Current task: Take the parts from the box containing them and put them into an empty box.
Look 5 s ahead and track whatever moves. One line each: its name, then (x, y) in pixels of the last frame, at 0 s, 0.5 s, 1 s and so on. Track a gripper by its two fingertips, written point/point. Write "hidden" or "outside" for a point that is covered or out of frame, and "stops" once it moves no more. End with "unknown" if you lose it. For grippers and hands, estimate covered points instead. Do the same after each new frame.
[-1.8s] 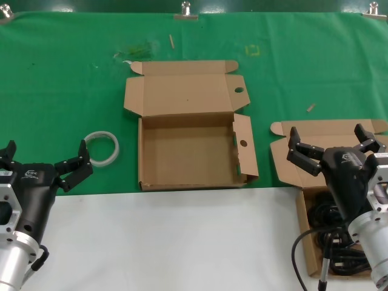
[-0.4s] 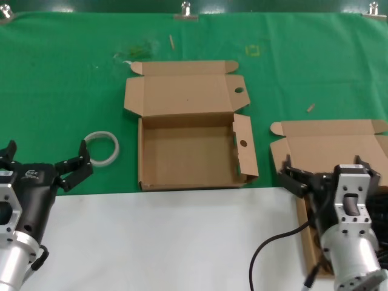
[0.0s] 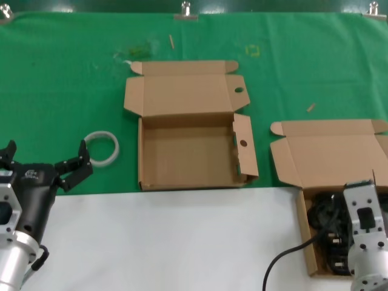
bundled black power cord: (370, 202) (370, 202) (370, 202) (370, 202) (370, 203) (369, 203) (367, 198) (355, 173) (302, 139) (213, 109) (165, 115)
robot's right gripper: (333, 200)/outside (346, 228)/outside (352, 234)/outside (359, 230)/outside (364, 229)/outside (368, 226)/outside (380, 219)/outside (384, 195)/outside (313, 151)/(319, 144) (217, 122)/(223, 116) (169, 130)/(176, 124)

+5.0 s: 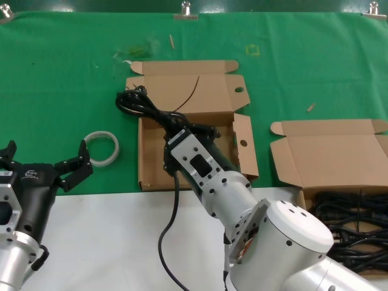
bundled black power cord: (165, 115) (205, 129) (243, 141) (234, 139) (200, 134) (186, 133) (192, 136) (191, 155) (191, 164) stops
robot's right gripper: (169, 130)/(176, 124) (221, 146)/(227, 141) (255, 156)/(261, 150) (249, 154)/(255, 148) (202, 147)/(208, 141) (191, 148)/(198, 142) (197, 151)/(203, 146) (194, 153)/(204, 144) (190, 158)/(213, 138) (200, 142)/(244, 119) (221, 126)/(279, 107)

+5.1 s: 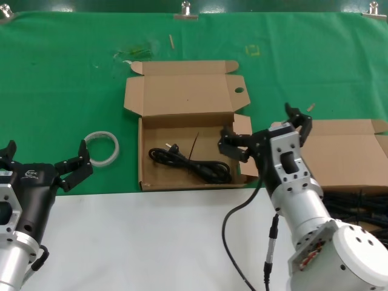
robot's right gripper: (226, 123)/(286, 106) (253, 115)/(316, 105) (280, 118)/(343, 113) (298, 127)/(361, 124) stops

